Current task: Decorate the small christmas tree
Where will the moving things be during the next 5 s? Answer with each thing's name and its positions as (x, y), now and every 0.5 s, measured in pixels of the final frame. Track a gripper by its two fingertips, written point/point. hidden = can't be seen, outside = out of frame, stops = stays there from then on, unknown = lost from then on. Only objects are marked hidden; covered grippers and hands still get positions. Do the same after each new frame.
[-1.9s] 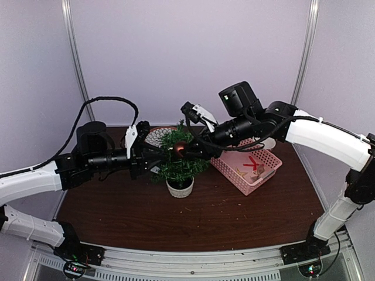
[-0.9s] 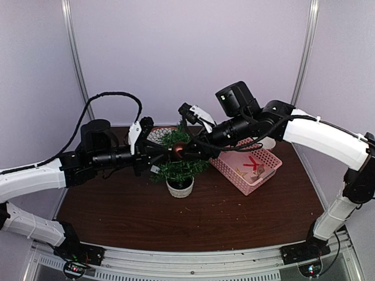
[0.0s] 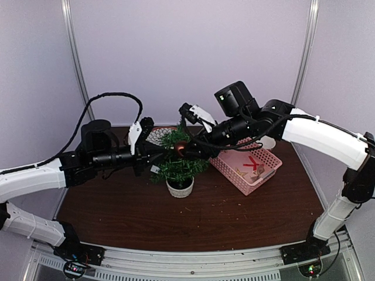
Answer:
copper ball ornament: (182, 149) (183, 149) (182, 148) (184, 149) (185, 151) (185, 156) (175, 166) (175, 170) stops
robot's left gripper: (167, 151)/(167, 151) (166, 153)/(166, 153) (164, 151)/(164, 151) (165, 150)/(165, 150) (165, 152)/(165, 152) (163, 151)/(166, 154) (156, 145)/(163, 153) (142, 144)/(154, 155) (133, 142)/(146, 150) (136, 145)/(149, 152) (138, 144)/(151, 151)
robot's right gripper: (183, 153)/(188, 148) (183, 154)/(188, 148) (183, 152)/(189, 147) (184, 153)/(190, 148) (186, 154)/(192, 149) (186, 160)/(192, 154) (187, 166)/(195, 155) (199, 157)/(208, 146) (236, 150)/(246, 147) (226, 151)/(234, 149) (221, 146)/(227, 144)

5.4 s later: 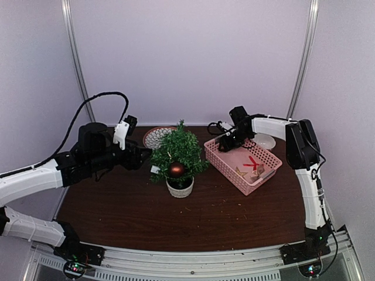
gold berry sprig: (224, 150) (226, 151) (226, 151) (226, 151) (226, 151) (229, 158) (231, 162) (232, 162) (233, 158) (231, 144) (209, 128)
robot's left gripper: (138, 144)/(151, 151) (139, 143)/(152, 150) (139, 143)/(152, 150) (140, 142)/(153, 149) (140, 142)/(153, 149) (141, 142)/(153, 149) (142, 141)/(154, 148) (142, 141)/(155, 148) (142, 141)/(155, 148) (139, 138)/(151, 145) (139, 130)/(147, 138)
robot's right gripper: (220, 150)/(226, 148) (228, 155)/(231, 155) (237, 156)/(243, 154) (225, 148)/(233, 143) (224, 152)/(231, 147) (227, 160)/(233, 156) (234, 160)/(239, 154) (236, 167)/(240, 161) (239, 165)/(239, 165) (242, 146)/(242, 146) (220, 133)/(220, 133)

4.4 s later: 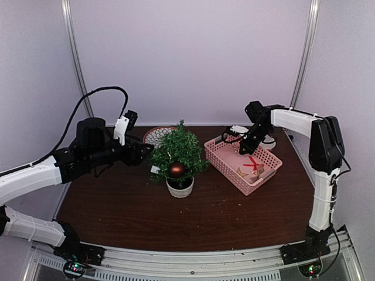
gold berry sprig: (236, 148) (214, 131) (190, 138) (179, 149) (177, 153) (173, 152) (153, 141) (138, 139) (150, 143) (152, 141) (158, 145)
robot's left gripper: (140, 140)/(153, 147) (135, 129)/(145, 136) (159, 141)/(163, 151) (167, 140)/(170, 149) (173, 144)/(174, 148) (174, 144)/(174, 144) (145, 134)/(145, 134) (135, 133)/(135, 133) (142, 132)/(142, 132) (146, 131)/(146, 131) (154, 142)/(154, 142)
robot's right gripper: (241, 153)/(241, 153) (228, 134)/(228, 134) (192, 151)/(192, 151) (186, 158)/(186, 158) (183, 162)/(183, 161) (183, 166)/(185, 158) (194, 156)/(202, 140) (204, 150)/(213, 142) (200, 163)/(208, 156) (200, 164)/(208, 158) (198, 169)/(206, 162)

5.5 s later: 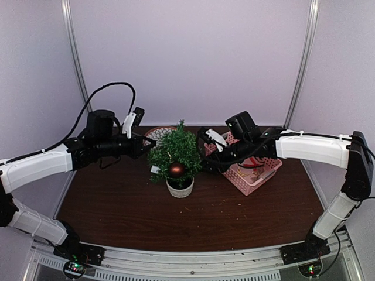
copper ball ornament: (176, 170) (176, 170) (176, 170) (180, 170) (183, 170) (182, 170) (178, 171) (169, 172) (158, 171) stops
small potted christmas tree: (179, 160) (179, 160) (179, 160) (178, 160) (178, 160) (178, 160) (178, 160) (178, 162) (180, 165) (182, 166) (183, 166)
robot's left gripper: (155, 143)/(155, 143) (157, 148)/(157, 148) (148, 136)/(154, 139) (133, 154)/(140, 157) (137, 177)/(143, 179) (149, 184)/(154, 186) (149, 179)/(154, 180) (148, 171)/(154, 171) (154, 166)/(160, 167) (159, 159)/(164, 160) (147, 154)/(153, 155)
robot's right gripper: (198, 169)/(206, 162) (198, 169)/(206, 162) (200, 168)/(208, 160) (205, 151)/(212, 144) (203, 150)/(211, 146) (199, 157)/(206, 153) (198, 170)/(204, 165) (192, 179)/(196, 173) (189, 187)/(194, 180) (191, 191)/(197, 181) (201, 184)/(206, 172)

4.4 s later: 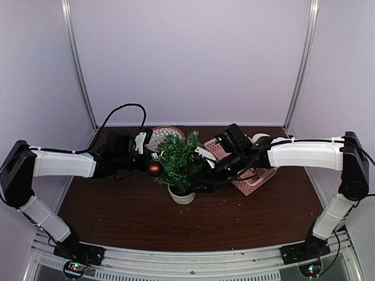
copper ball ornament: (155, 169) (156, 169) (157, 169) (158, 169) (158, 167) (162, 161) (167, 154) (168, 149) stops
small potted christmas tree: (182, 166) (183, 166) (183, 166) (184, 166) (185, 165) (189, 162) (194, 158) (195, 156) (195, 156) (192, 155) (192, 155)
robot's left gripper: (159, 160)/(164, 160) (150, 154)/(156, 155) (135, 171)/(141, 172) (154, 201)/(158, 202) (170, 198)/(173, 198) (175, 192)/(178, 192) (176, 180)/(179, 179) (173, 173)/(176, 172) (160, 166)/(164, 165) (154, 165)/(158, 164) (151, 168)/(155, 168)
robot's right gripper: (190, 191)/(195, 182) (199, 185)/(204, 173) (219, 158)/(226, 151) (221, 168)/(228, 165) (222, 168)/(229, 165) (223, 168)/(230, 165) (224, 171)/(231, 168) (225, 181)/(231, 178) (212, 187)/(217, 183) (207, 193)/(212, 188) (204, 191)/(210, 186)

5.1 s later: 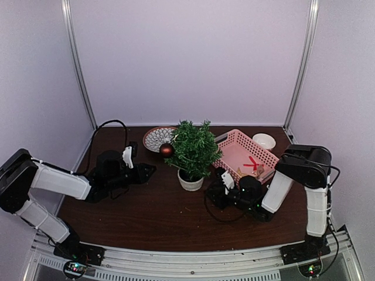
copper ball ornament: (166, 150) (166, 150) (164, 148) (155, 140) (155, 135) stops
small potted christmas tree: (192, 155) (192, 155) (191, 155) (182, 155) (177, 156) stops
tan wooden ornament: (258, 172) (258, 172) (258, 172) (258, 172) (258, 172) (258, 172) (258, 172) (258, 172) (258, 172) (258, 173) (251, 162)
robot's left gripper: (151, 168)/(155, 168) (151, 168)/(155, 168) (149, 170)/(153, 169) (147, 170)/(151, 169) (146, 170)/(151, 169) (142, 169)/(149, 168) (133, 166)/(141, 165) stops
robot's right gripper: (205, 191)/(211, 186) (200, 185)/(208, 179) (195, 186)/(201, 179) (184, 192)/(190, 184) (175, 199)/(181, 190) (185, 198)/(190, 187) (225, 141)/(234, 136) (245, 160)/(254, 157) (255, 166)/(263, 163) (256, 174)/(261, 172) (258, 157)/(258, 156)

